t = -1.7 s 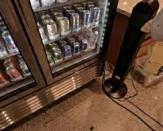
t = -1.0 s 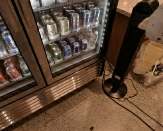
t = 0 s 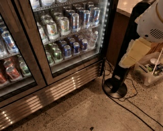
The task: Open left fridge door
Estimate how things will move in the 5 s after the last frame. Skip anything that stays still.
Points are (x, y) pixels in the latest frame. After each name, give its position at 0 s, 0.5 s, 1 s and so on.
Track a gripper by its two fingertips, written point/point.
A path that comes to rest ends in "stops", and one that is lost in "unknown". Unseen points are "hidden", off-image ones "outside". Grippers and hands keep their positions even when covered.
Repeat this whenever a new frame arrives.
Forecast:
robot gripper with yellow fingers: (120, 65)/(136, 21) (114, 58)/(136, 23) (108, 50)/(136, 25) (107, 46)/(138, 23) (112, 39)/(146, 21) (118, 33)/(154, 19) (120, 34)/(156, 20) (118, 35)/(149, 18) (114, 38)/(141, 13) (113, 42)/(136, 9) (111, 47)/(132, 6)

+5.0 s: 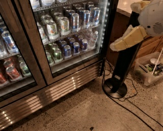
robot gripper with yellow fingers: (111, 47)/(132, 6) (106, 46)/(126, 3) (102, 46)/(121, 0) (97, 44)/(111, 0) (98, 41)/(111, 0) (93, 39)/(106, 0) (85, 45)/(94, 0) (79, 53)/(84, 1) (77, 56)/(78, 4) (72, 60)/(70, 10) (67, 59)/(64, 9)

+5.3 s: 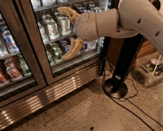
robot gripper with yellow fingers: (62, 58)/(58, 9) (54, 58)/(50, 8) (51, 58)/(44, 11) (45, 59)/(39, 14) (41, 60)/(37, 16) (36, 63)/(35, 18) (28, 72)/(32, 23) (27, 71)/(32, 22) (23, 68)/(34, 20) (24, 67)/(36, 19) (21, 65)/(40, 20)

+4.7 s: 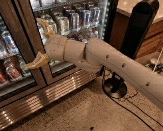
robot gripper with yellow fingers: (24, 66)/(37, 19) (20, 65)/(41, 20) (11, 65)/(38, 22) (3, 63)/(34, 21) (6, 55)/(38, 17) (8, 49)/(40, 13) (8, 47)/(39, 12) (5, 43)/(32, 8) (0, 38)/(19, 2) (0, 38)/(19, 6) (0, 40)/(20, 10)

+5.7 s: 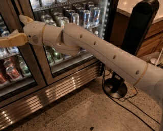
robot gripper with yellow fingers: (0, 42)/(20, 16) (0, 43)/(16, 17) (0, 37)/(13, 9) (0, 35)/(12, 7) (0, 32)/(9, 4) (0, 31)/(9, 4) (0, 30)/(9, 4) (0, 28)/(8, 5) (0, 27)/(8, 6) (0, 23)/(8, 6) (0, 18)/(9, 6)

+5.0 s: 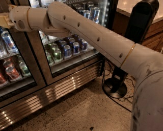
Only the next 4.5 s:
robot gripper with yellow fingers: (0, 18)/(9, 6) (0, 17)/(9, 6) (0, 15)/(8, 6) (0, 12)/(7, 6) (0, 12)/(6, 7) (0, 14)/(6, 8) stops

